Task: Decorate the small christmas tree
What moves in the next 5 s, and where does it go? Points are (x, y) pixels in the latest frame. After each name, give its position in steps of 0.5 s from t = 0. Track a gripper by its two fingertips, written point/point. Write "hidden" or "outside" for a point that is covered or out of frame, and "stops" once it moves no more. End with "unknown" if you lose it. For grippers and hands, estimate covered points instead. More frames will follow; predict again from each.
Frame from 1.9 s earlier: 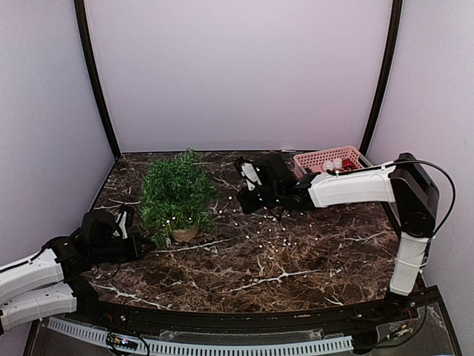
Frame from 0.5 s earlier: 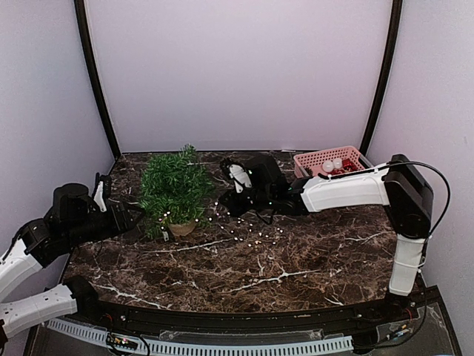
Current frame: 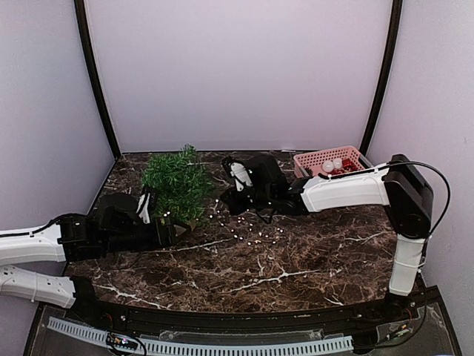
small green potted christmas tree: (176, 192) (177, 191) (178, 191) (172, 194) (172, 200) (174, 202) (172, 203) stops
string of fairy lights: (226, 224) (226, 223) (227, 223) (226, 219) (225, 219) (223, 227) (221, 237) (219, 243) stops
robot's left gripper: (172, 233)/(190, 228) (174, 226)/(190, 221) (179, 220)/(182, 218) (161, 222)/(162, 222) (157, 229)/(157, 230) (156, 239)/(156, 239) (140, 238)/(156, 240) (154, 250)/(171, 249) (164, 251)/(165, 251) (156, 251)/(157, 251) (155, 251)/(155, 251)
robot's right gripper: (222, 198)/(222, 198) (221, 197)/(221, 197) (223, 199)/(223, 199) (230, 195)/(230, 195) (219, 190)/(219, 190) (216, 204)/(216, 204) (212, 220)/(212, 219) (209, 221)/(209, 221) (214, 222)/(227, 216) (258, 222)/(281, 217) (256, 234)/(277, 235)

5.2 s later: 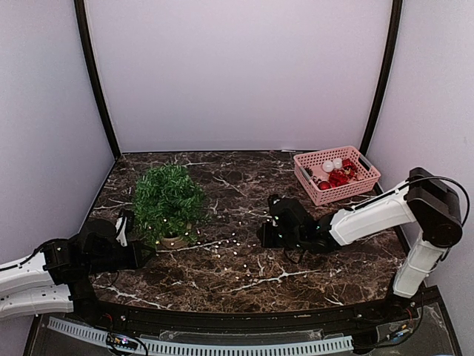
small green potted christmas tree: (168, 204) (163, 199) (162, 198) (162, 198) (161, 199) (160, 199) (159, 199) (158, 198) (154, 196) stops
string of fairy lights: (221, 241) (241, 231) (227, 231) (211, 241) (198, 249) (195, 247) (200, 235) (199, 232) (195, 229) (190, 225) (190, 225)
robot's left gripper: (153, 251)/(154, 251) (146, 243)/(146, 243) (145, 241)/(146, 241) (145, 241)/(146, 241) (144, 240)/(144, 240) (142, 240)/(143, 240) (141, 240)/(142, 240) (140, 239)/(140, 239) (136, 238)/(137, 238) (119, 231)/(138, 227) (114, 174)/(135, 169)
robot's right gripper: (258, 233)/(263, 233) (310, 192)/(310, 192) (321, 209)/(346, 212) (246, 237)/(263, 225) (199, 269)/(208, 252) (201, 253)/(202, 253) (207, 216)/(207, 216) (219, 228)/(219, 228) (218, 217)/(218, 217) (214, 215)/(215, 215) (214, 215)/(214, 215)

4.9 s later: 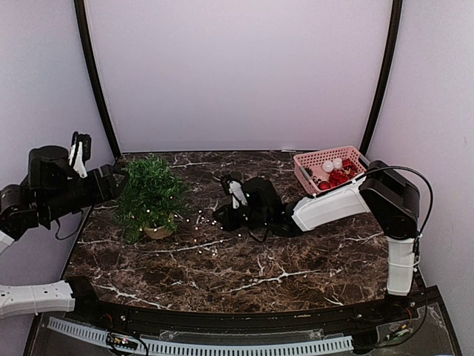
small green potted christmas tree: (151, 197) (151, 197) (151, 197) (171, 197) (187, 197) stops
string of fairy lights: (190, 225) (190, 225) (190, 225) (205, 228) (217, 233) (219, 239) (217, 238) (216, 237) (217, 237) (219, 235) (220, 232)
robot's left gripper: (110, 182)/(130, 175) (128, 166)/(148, 166) (132, 161)/(143, 161) (154, 161)/(155, 161) (181, 162)/(182, 162) (186, 156)/(192, 161) (139, 144)/(157, 149) (167, 237)/(180, 236) (182, 242)/(191, 240) (182, 240)/(183, 240) (175, 241)/(176, 241)
robot's right gripper: (214, 215)/(214, 215) (213, 215)/(213, 215) (213, 214)/(213, 214) (224, 209)/(224, 209) (233, 219)/(234, 219) (235, 237)/(235, 237) (233, 244)/(234, 243) (232, 243)/(232, 243) (232, 243)/(232, 243) (236, 242)/(236, 242) (251, 222)/(251, 222)

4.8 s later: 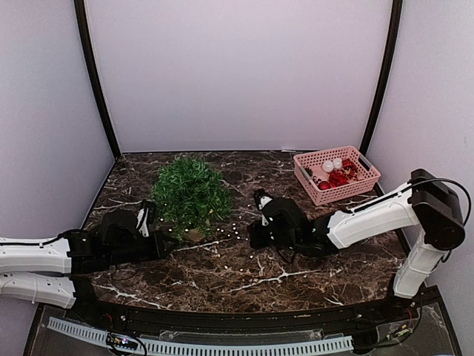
small green potted christmas tree: (191, 198) (189, 198) (187, 198) (186, 199) stops
string of fairy lights: (221, 234) (217, 228) (213, 224) (219, 224) (221, 226) (217, 227) (210, 226) (212, 226) (219, 225) (225, 225) (226, 225)
robot's left gripper: (177, 242)/(177, 242) (171, 241)/(172, 241) (169, 241)/(170, 241) (167, 241)/(167, 241) (163, 242)/(164, 242) (154, 241)/(160, 240) (145, 228)/(158, 224) (174, 246)/(187, 240) (182, 237)/(183, 236) (178, 238)/(178, 238) (175, 240)/(176, 240)
robot's right gripper: (249, 228)/(249, 228) (244, 206)/(244, 206) (221, 208)/(222, 207) (212, 190)/(212, 190) (227, 207)/(227, 207) (223, 215)/(223, 215) (217, 214)/(217, 214) (215, 213)/(215, 213) (226, 219)/(248, 213) (271, 219)/(293, 218) (265, 227)/(281, 224)

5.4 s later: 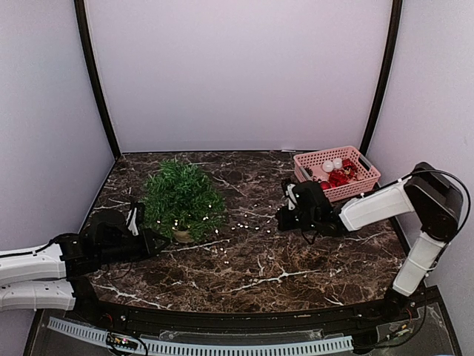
string of fairy lights: (226, 225) (238, 218) (228, 206) (216, 193) (206, 183) (202, 179) (201, 176) (188, 169) (165, 176) (141, 185) (137, 200)
robot's left gripper: (168, 241)/(169, 240) (157, 241)/(157, 241) (140, 231)/(154, 228) (131, 160)/(151, 157) (187, 131)/(202, 133) (198, 132)/(207, 133) (199, 117)/(199, 118) (173, 109)/(174, 109) (120, 117)/(120, 116) (89, 147)/(89, 147) (98, 186)/(99, 185)
robot's right gripper: (277, 214)/(278, 214) (308, 185)/(308, 185) (288, 143)/(288, 143) (263, 119)/(263, 119) (241, 107)/(241, 107) (228, 104)/(229, 104) (227, 111)/(227, 111) (224, 120)/(233, 121) (228, 129)/(238, 130) (231, 132)/(241, 132) (187, 155)/(205, 146)

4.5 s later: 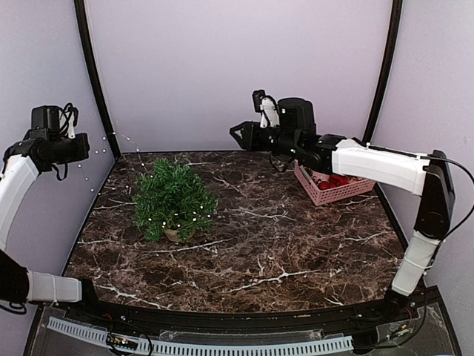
string of fairy lights: (141, 185) (137, 200) (133, 214) (133, 214) (137, 222) (139, 226) (141, 230) (141, 230) (143, 229) (155, 230) (174, 232)
robot's left gripper: (89, 147)/(89, 147) (98, 186)/(99, 185) (109, 203)/(109, 202) (109, 201)/(109, 201) (93, 195)/(102, 182) (105, 185)/(115, 175) (125, 191)/(131, 188) (126, 187)/(127, 187) (130, 172)/(131, 172) (110, 180)/(110, 180) (117, 197)/(117, 197)
robot's right gripper: (231, 132)/(241, 132) (187, 155)/(205, 146) (103, 239)/(117, 220) (93, 236)/(102, 223) (109, 254)/(109, 253) (121, 270)/(121, 270) (122, 274)/(122, 274) (125, 275)/(125, 275) (130, 275)/(130, 275) (130, 271)/(130, 270) (159, 265)/(159, 265)

